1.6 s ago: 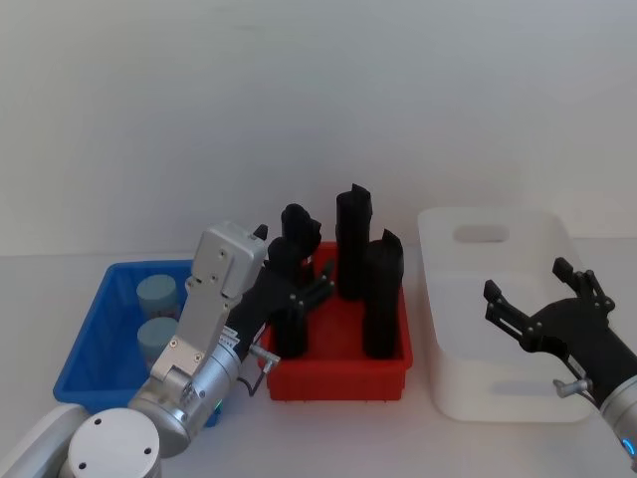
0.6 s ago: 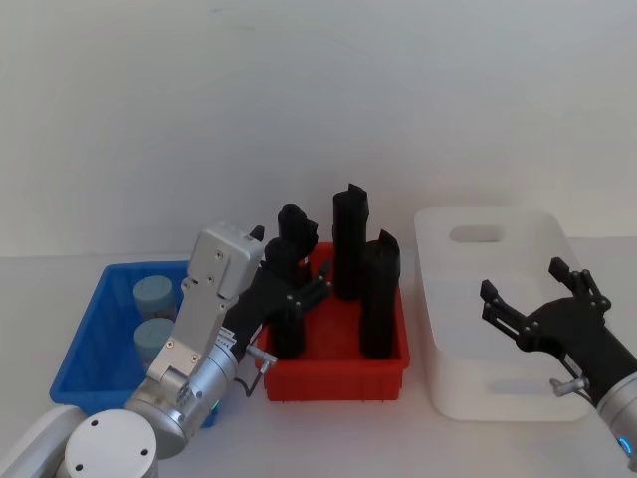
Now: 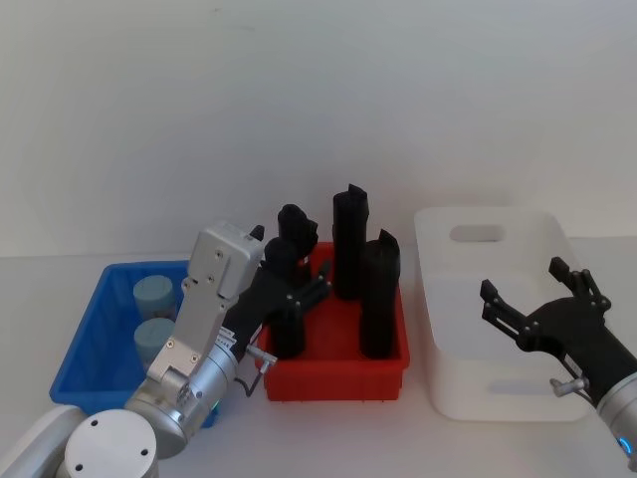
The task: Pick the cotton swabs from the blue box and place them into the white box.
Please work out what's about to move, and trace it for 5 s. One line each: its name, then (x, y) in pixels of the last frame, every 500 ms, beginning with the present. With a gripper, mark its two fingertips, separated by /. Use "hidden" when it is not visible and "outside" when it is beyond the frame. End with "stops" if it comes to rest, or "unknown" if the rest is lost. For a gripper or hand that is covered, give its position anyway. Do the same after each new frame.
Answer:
robot's right gripper: (487, 288)/(554, 266) (487, 288)/(554, 266) (480, 274)/(541, 250) (452, 260)/(502, 232) (424, 254)/(461, 222) (391, 250)/(419, 218) (368, 270)/(389, 235) (357, 275)/(378, 239) (342, 288)/(363, 251) (339, 293)/(360, 258) (343, 287)/(355, 267)

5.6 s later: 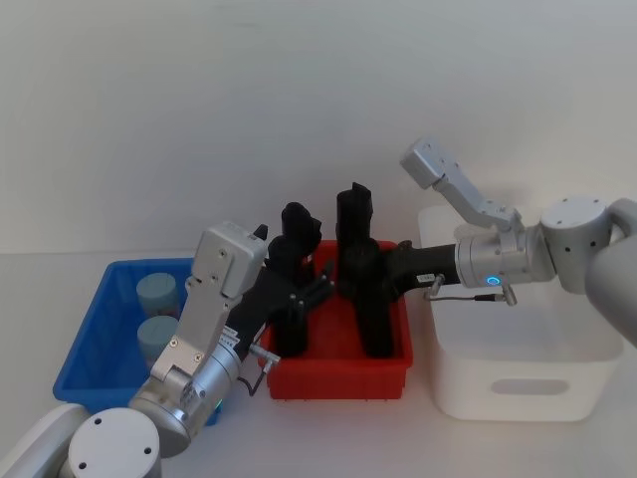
black trash bag roll: (369, 298) (369, 298) (368, 292) (379, 253) (410, 194) (448, 175) (486, 183) (481, 282) stops
robot's left gripper: (261, 235)/(324, 267) (261, 235)/(324, 267) (261, 235)/(324, 267) (261, 236)/(324, 267) (261, 235)/(324, 267) (261, 235)/(324, 267) (261, 235)/(324, 267) (261, 235)/(324, 267) (261, 235)/(324, 267) (261, 236)/(324, 267) (258, 223)/(321, 254)
robot's right gripper: (344, 286)/(354, 269) (344, 286)/(354, 269) (344, 285)/(354, 269) (354, 247)/(364, 229) (382, 185)/(395, 166) (435, 137)/(454, 120) (465, 164)/(485, 151) (459, 210)/(495, 192) (456, 227)/(501, 206) (456, 231)/(501, 210) (456, 233)/(501, 212)

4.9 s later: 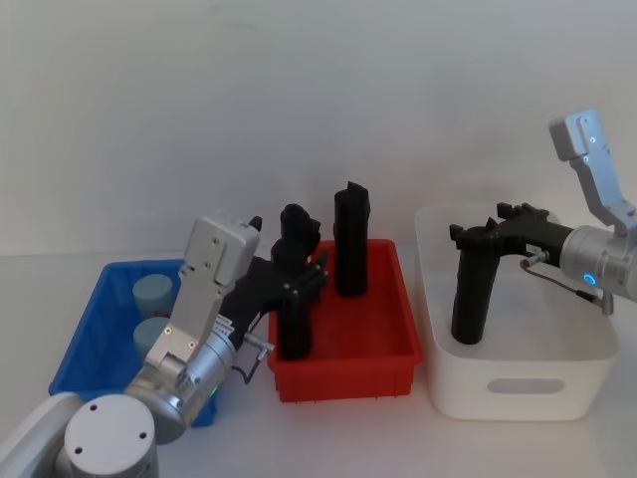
robot's left gripper: (259, 227)/(322, 258) (247, 215)/(307, 244) (220, 213)/(277, 239) (164, 235)/(221, 259) (137, 277)/(192, 300) (140, 298)/(193, 321) (133, 316)/(185, 339) (137, 327)/(188, 350) (141, 331)/(189, 353) (148, 335)/(183, 351) (151, 329)/(185, 346)

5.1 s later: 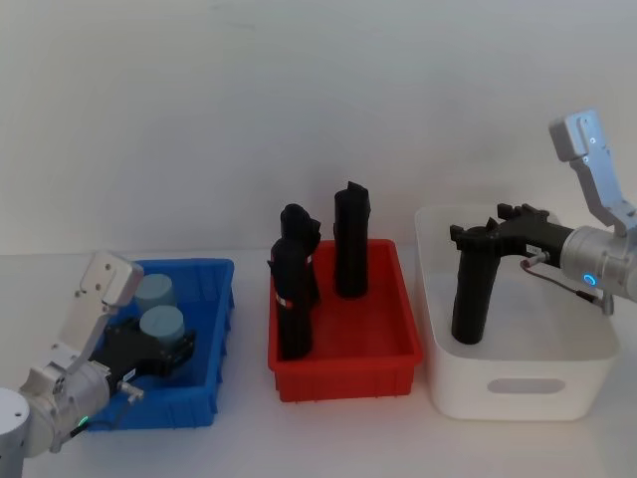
cotton swab jar with blue lid: (165, 340) (192, 301) (225, 273) (258, 245) (265, 246) (276, 242) (286, 227) (296, 200) (304, 180) (306, 174) (321, 177)
robot's left gripper: (153, 324)/(188, 341) (181, 284)/(216, 305) (219, 240)/(254, 269) (248, 215)/(284, 254) (255, 214)/(294, 259) (267, 211)/(305, 254) (280, 199)/(312, 233) (294, 177)/(320, 200) (297, 155)/(323, 177) (298, 151)/(326, 173) (314, 152)/(341, 175)
robot's right gripper: (456, 233)/(501, 212) (456, 233)/(502, 212) (440, 220)/(485, 194) (398, 194)/(438, 157) (356, 177)/(391, 130) (358, 207)/(389, 158) (353, 227)/(379, 172) (334, 240)/(354, 178) (356, 242)/(378, 182) (381, 239)/(408, 185) (369, 239)/(395, 184)

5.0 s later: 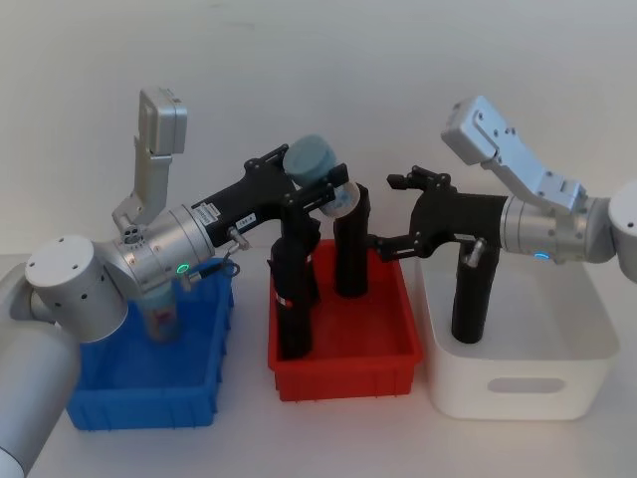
cotton swab jar with blue lid: (321, 177) (330, 183) (335, 188) (332, 190) (330, 192) (331, 191) (333, 189) (335, 187) (390, 177) (442, 173) (482, 192)
robot's left gripper: (314, 152)/(341, 175) (325, 159)/(351, 182) (328, 164)/(353, 186) (326, 168)/(352, 189) (324, 171)/(350, 192) (323, 171)/(349, 192) (321, 171)/(351, 195) (316, 168)/(354, 199) stops
robot's right gripper: (369, 239)/(395, 184) (360, 238)/(384, 181) (348, 235)/(370, 177) (340, 233)/(362, 174) (329, 230)/(351, 172) (328, 218)/(342, 181) (327, 217)/(341, 180) (332, 215)/(347, 179) (372, 205)/(392, 171) (427, 194)/(455, 164) (460, 204)/(503, 173)

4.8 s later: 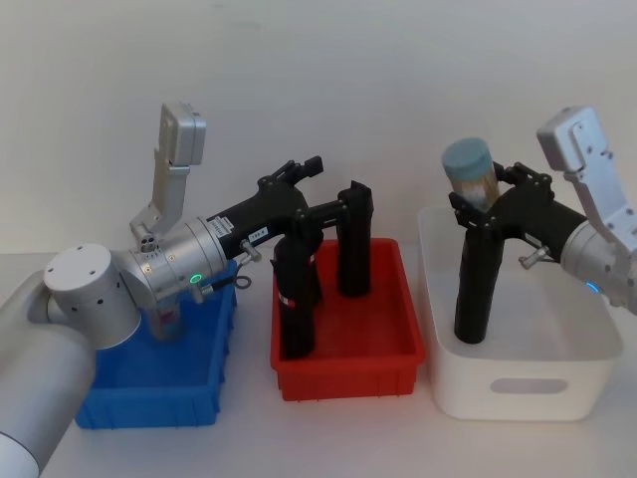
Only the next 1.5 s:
cotton swab jar with blue lid: (473, 177) (496, 215) stops
robot's right gripper: (453, 197)/(485, 171) (466, 210)/(520, 177) (472, 213)/(527, 181) (474, 213)/(529, 182)

